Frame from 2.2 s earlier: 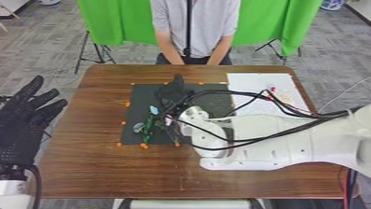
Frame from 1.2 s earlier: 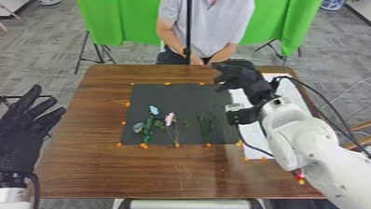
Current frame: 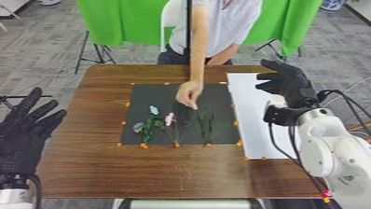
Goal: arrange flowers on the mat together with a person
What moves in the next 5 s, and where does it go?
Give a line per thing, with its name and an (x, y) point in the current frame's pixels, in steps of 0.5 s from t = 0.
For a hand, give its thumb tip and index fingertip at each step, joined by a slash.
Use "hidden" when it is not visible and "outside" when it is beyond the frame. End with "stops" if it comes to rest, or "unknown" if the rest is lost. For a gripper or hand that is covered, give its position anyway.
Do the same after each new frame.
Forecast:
large white flower head: hidden hidden hidden hidden hidden (285, 101) hidden hidden hidden (214, 81) (205, 95)
left robot hand: (38, 89)/(56, 103) (38, 89)/(56, 103) (38, 89)/(56, 103) (39, 89)/(56, 102) (39, 89)/(56, 102) (40, 89)/(57, 101) (42, 87)/(58, 100) (44, 86)/(60, 99) stops
right robot hand: (262, 62)/(257, 77) (261, 62)/(257, 77) (261, 62)/(257, 77) (267, 73)/(263, 81) (275, 86)/(271, 87) (282, 97)/(278, 92) (282, 100)/(279, 99) (283, 102)/(280, 105) (259, 95)/(256, 96) (229, 86)/(226, 82) (208, 96)/(203, 90)
human hand on the left: (192, 102)/(196, 108) (212, 78)/(215, 83) (233, 55)/(234, 58) outside outside outside outside outside outside outside outside

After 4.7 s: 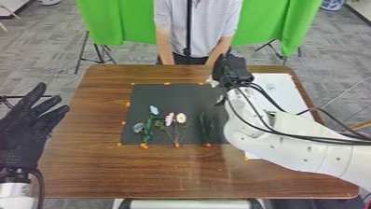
large white flower head: (214, 81) (204, 100) (203, 108) stops
small pale blue flower head: (271, 87) (271, 87) (271, 87) (271, 87) hidden hidden hidden hidden hidden (225, 120) (221, 121)
left robot hand: (43, 85)/(59, 98) (45, 84)/(61, 97) (47, 83)/(62, 97) (46, 85)/(61, 98) (44, 88)/(59, 100) (41, 90)/(57, 103) (40, 93)/(56, 105) (42, 96)/(57, 108) (43, 96)/(59, 108) (44, 95)/(59, 107) (45, 94)/(60, 107)
right robot hand: (217, 82)/(213, 77) (207, 100)/(202, 95) (206, 107)/(200, 104) (210, 101)/(205, 101) (221, 85)/(219, 90) (233, 69)/(233, 79) (246, 63)/(246, 77) (260, 74)/(256, 87) (263, 77)/(258, 90) (261, 77)/(256, 91) (260, 77)/(254, 91)
human hand on the left: outside outside outside outside outside outside outside (245, 55)/(249, 56) (271, 81)/(271, 86) (229, 114)/(227, 121) (242, 78)/(238, 85)

